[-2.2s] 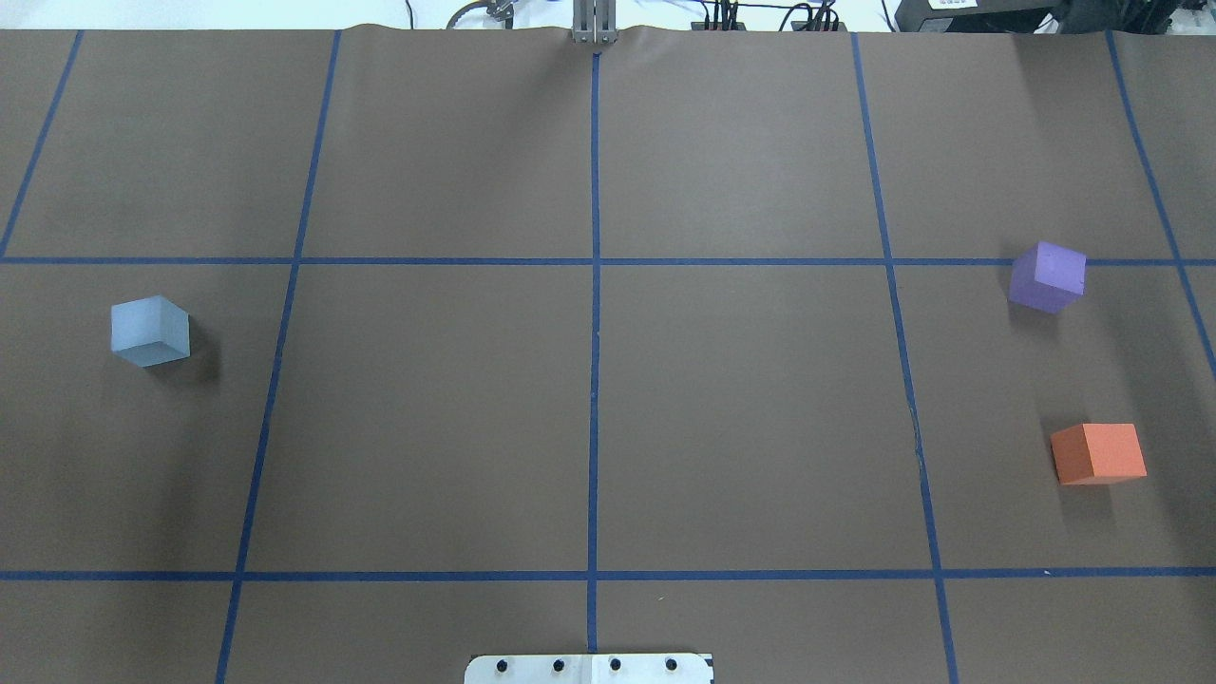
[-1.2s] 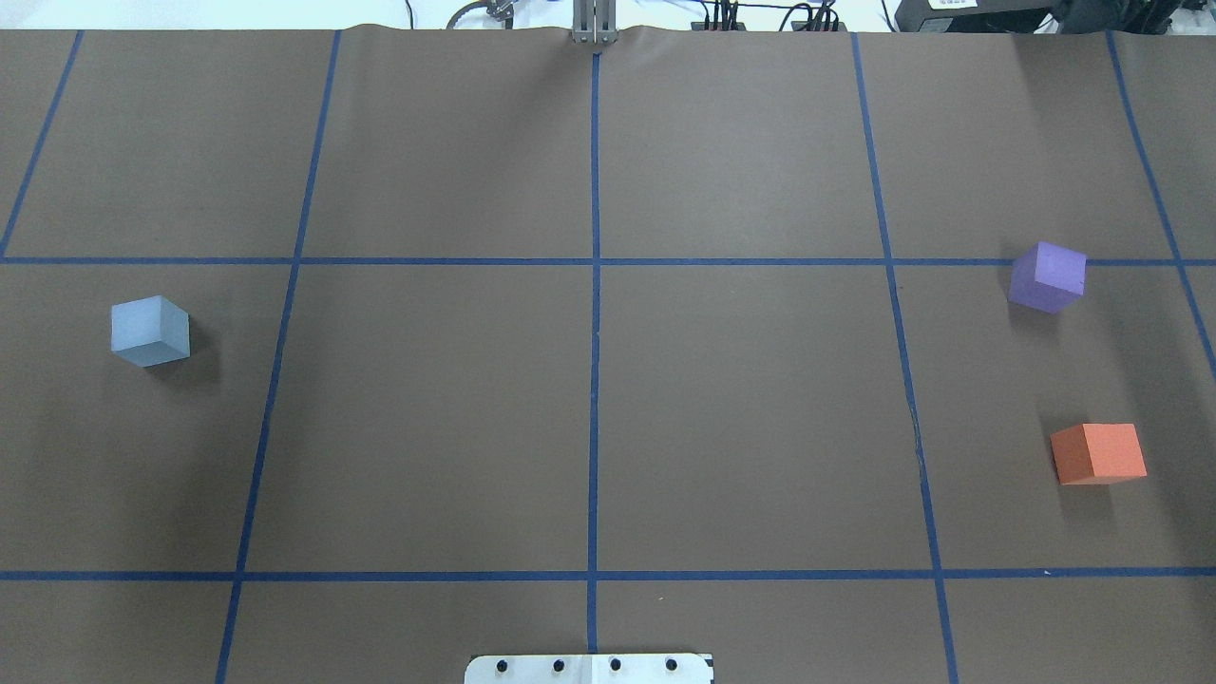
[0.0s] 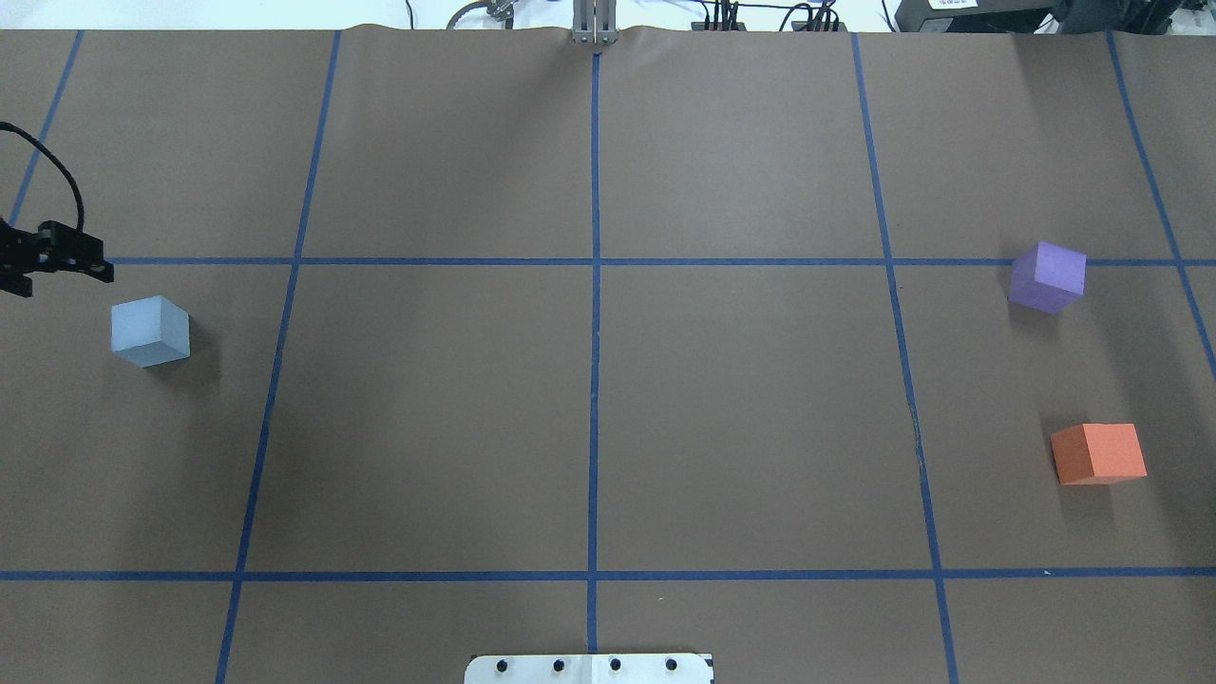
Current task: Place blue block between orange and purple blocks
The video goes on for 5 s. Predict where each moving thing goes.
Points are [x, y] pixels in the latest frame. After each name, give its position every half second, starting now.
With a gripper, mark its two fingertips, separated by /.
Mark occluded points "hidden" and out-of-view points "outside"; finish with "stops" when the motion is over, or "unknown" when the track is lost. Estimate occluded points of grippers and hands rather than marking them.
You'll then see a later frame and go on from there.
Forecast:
light blue block: [150, 331] [150, 331] [150, 330] [156, 329] [226, 288] [365, 296] [604, 341] [606, 334] [596, 328] [593, 334] [593, 338]
robot's left gripper: [78, 313]/[152, 300] [105, 343]/[179, 333] [109, 349]/[180, 341] [144, 342]/[187, 337] [225, 297]/[270, 293] [442, 322]/[488, 321] [586, 351]/[628, 351] [587, 345]/[627, 345] [575, 338]/[615, 338] [566, 341]/[623, 342] [542, 295]/[615, 291]
robot's right gripper: outside outside outside outside outside outside outside outside [1119, 172]/[1214, 186] [943, 199]/[1042, 223] [860, 235]/[962, 257]

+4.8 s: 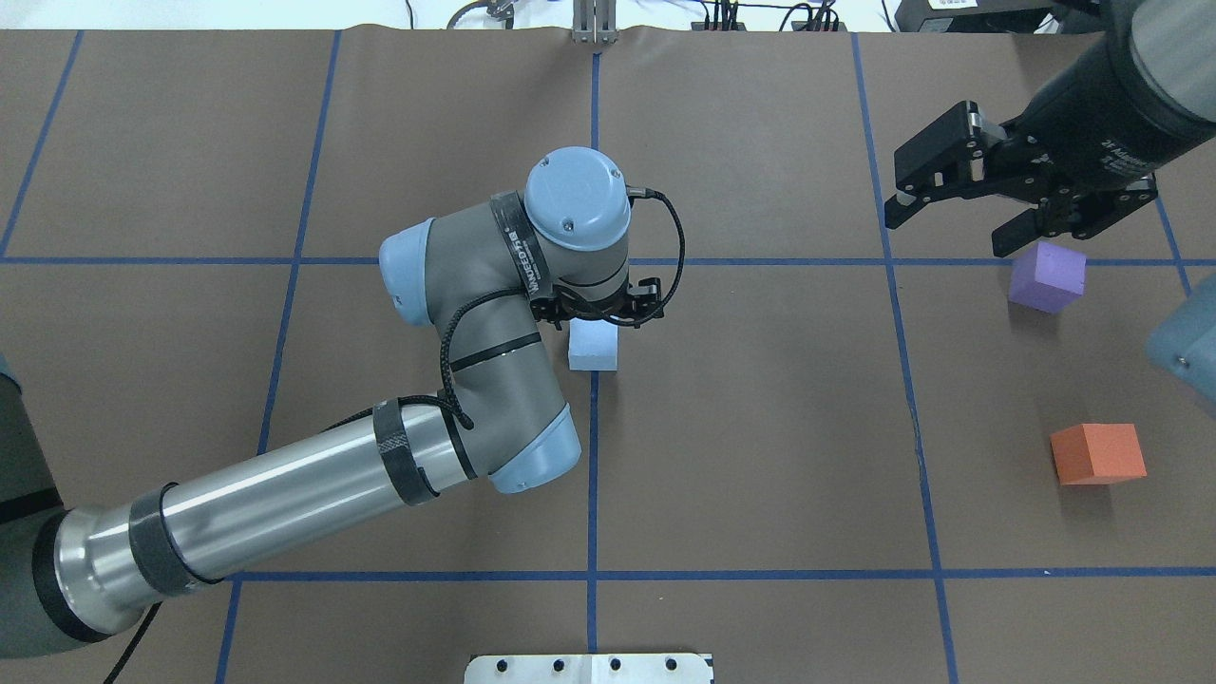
light blue block: [593, 338] [593, 338] [593, 338] [593, 338] [593, 338] [595, 333] [598, 325] [617, 311] [739, 264] [848, 271] [953, 296]
robot's left gripper: [560, 321]/[631, 320] [465, 262]/[540, 256] [214, 229]/[293, 234] outside/[23, 208] outside outside outside outside outside outside outside
robot's right gripper: [891, 220]/[992, 244] [771, 270]/[873, 285] [575, 307]/[670, 312] [539, 315]/[619, 314] [556, 327]/[629, 324] [566, 351]/[635, 347] [574, 356]/[623, 353] [607, 321]/[652, 320] [797, 266]/[847, 265] [984, 276]/[1035, 268] [1040, 303]/[1087, 296]

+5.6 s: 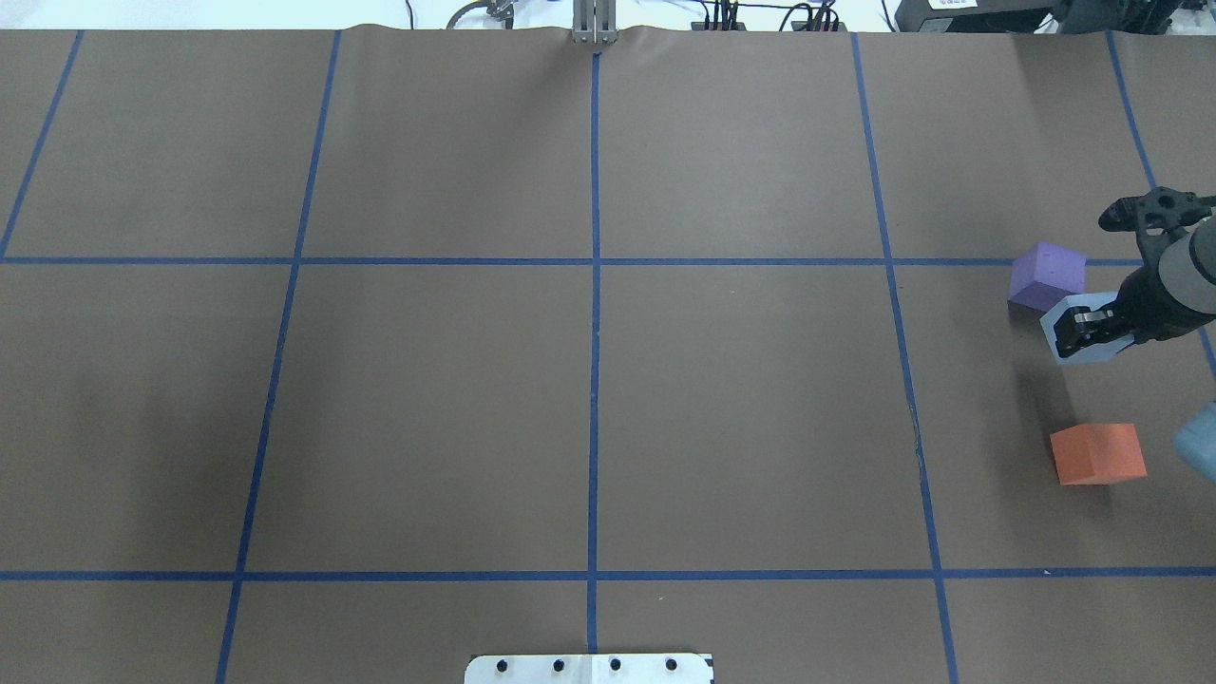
light blue block: [1085, 327] [1080, 337] [1075, 348] [1068, 351] stops
robot's right gripper: [1064, 342]/[1109, 337] [1073, 357]/[1118, 354] [1060, 365]/[1105, 362] [1048, 365]/[1092, 361] [1049, 367]/[1092, 363] [1043, 366]/[1100, 361] [1048, 331]/[1123, 326] [1187, 259]/outside outside outside outside

